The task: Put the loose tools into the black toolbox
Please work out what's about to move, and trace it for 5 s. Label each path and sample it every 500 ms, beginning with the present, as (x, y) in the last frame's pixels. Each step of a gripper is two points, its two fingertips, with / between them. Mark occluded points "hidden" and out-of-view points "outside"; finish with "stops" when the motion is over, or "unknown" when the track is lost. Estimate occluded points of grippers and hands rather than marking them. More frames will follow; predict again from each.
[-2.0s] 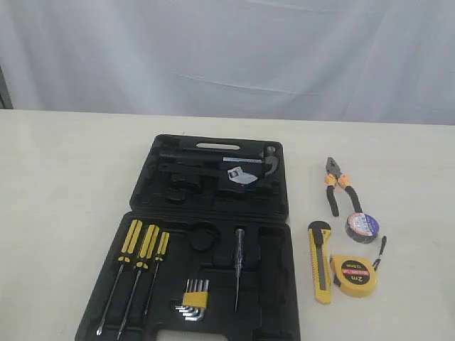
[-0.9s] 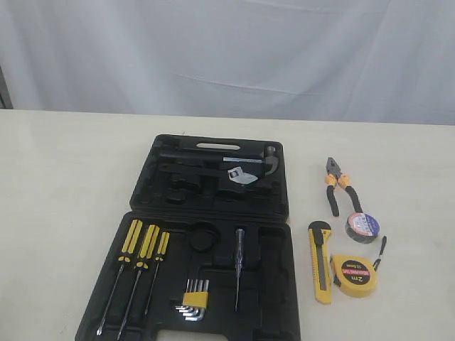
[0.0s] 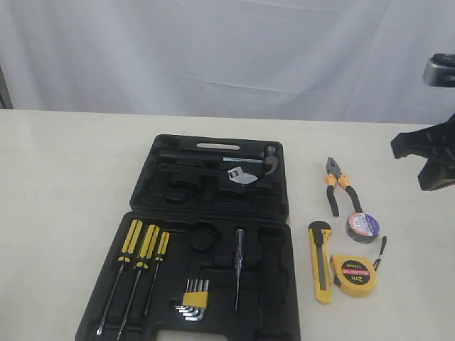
roll of electrical tape: (363, 227) (363, 227) (363, 227) (363, 227) (363, 227) (363, 227) (363, 227) (362, 228) (368, 227) (383, 208) (325, 203)
robot's right gripper: (423, 184)/(423, 184) (387, 204)/(387, 204) (367, 202)/(405, 203) (361, 208)/(403, 208) (340, 214)/(379, 211) (342, 213)/(381, 209) (342, 224)/(381, 220) (343, 230)/(379, 225) (350, 237)/(383, 234) (379, 205)/(418, 200) (281, 200)/(320, 188)

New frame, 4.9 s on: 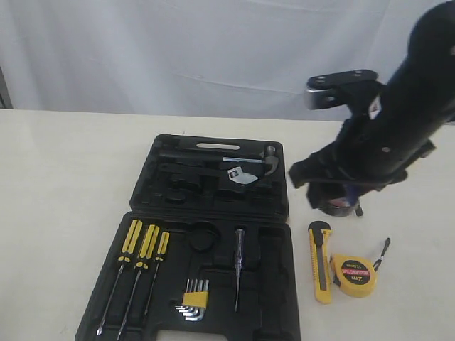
roll of electrical tape: (340, 199) (265, 220) (204, 235) (200, 229) (202, 232) (202, 235) stops
robot's right gripper: (309, 200)/(349, 190) (192, 222)/(228, 206) (181, 242)/(215, 227) (176, 236)/(210, 221) (182, 237)/(214, 221) (181, 243)/(220, 223) (205, 226)/(207, 226) (207, 243)/(207, 243) (201, 235)/(201, 235) (202, 239)/(202, 239) (201, 194)/(201, 194)

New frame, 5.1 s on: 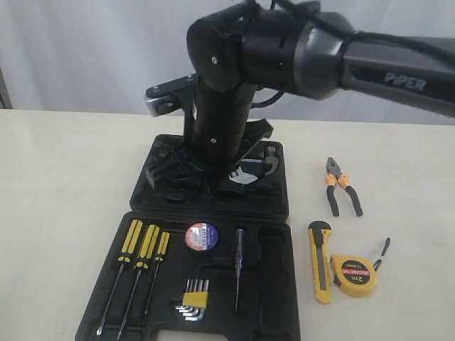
yellow utility knife: (321, 262) (321, 262) (321, 262) (321, 262) (321, 262) (321, 262) (321, 263) (322, 264) (320, 253) (279, 263) (269, 279)
robot's right gripper: (211, 183)/(211, 183) (304, 172)/(305, 171) (404, 226)/(404, 226) (368, 248)/(368, 248) (331, 228)/(362, 225) (312, 239)/(341, 236) (308, 245)/(336, 243) (310, 253)/(328, 252) (306, 238)/(325, 237) (261, 260)/(282, 263) (260, 258)/(280, 262)

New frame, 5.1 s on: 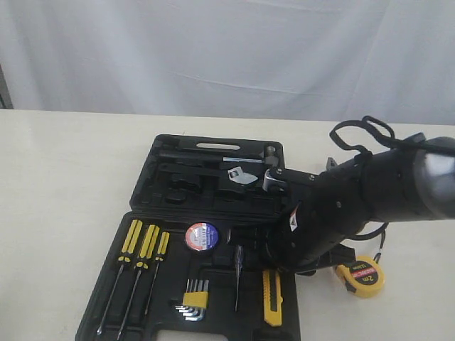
yellow utility knife: (272, 283) (272, 278) (273, 276) (276, 276) stops
robot's right gripper: (264, 263)/(284, 266) (264, 256)/(284, 260) (263, 256)/(285, 259) (248, 252)/(292, 260) (276, 258)/(277, 258) (275, 260)/(275, 260) (323, 237)/(324, 237) (395, 271)/(395, 271) (370, 263)/(423, 255) (357, 274)/(410, 266) (345, 268)/(395, 261)

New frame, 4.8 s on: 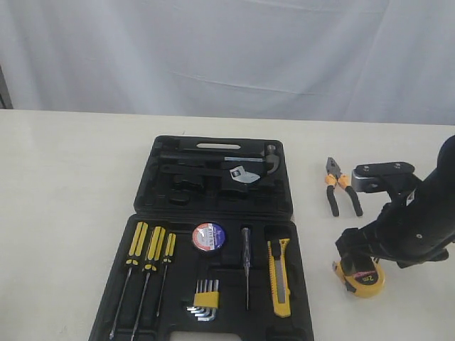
yellow tape measure: (360, 276) (360, 276) (348, 239) (336, 203) (300, 147) (288, 171) (281, 188) (266, 191) (265, 193) (268, 194) (269, 196)
robot's right gripper: (348, 268)/(399, 261) (342, 270)/(391, 263) (342, 276)/(387, 269) (339, 259)/(378, 255) (276, 142)/(315, 145) (263, 190)/(300, 191) (261, 186)/(297, 187) (246, 189)/(281, 191) (249, 192)/(284, 193) (251, 195)/(287, 195) (253, 198)/(289, 197)

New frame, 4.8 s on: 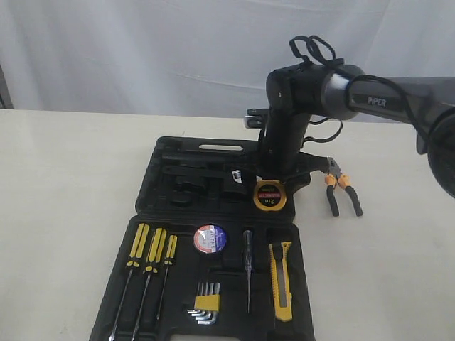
robot's right gripper: (253, 196)/(289, 196) (251, 197)/(292, 197) (245, 183)/(293, 183) (267, 172)/(267, 172) (264, 189)/(265, 189) (268, 185)/(268, 185) (270, 177)/(270, 177) (325, 134)/(325, 134) (340, 135)/(340, 135) (378, 91)/(378, 91) (377, 95)/(377, 95)

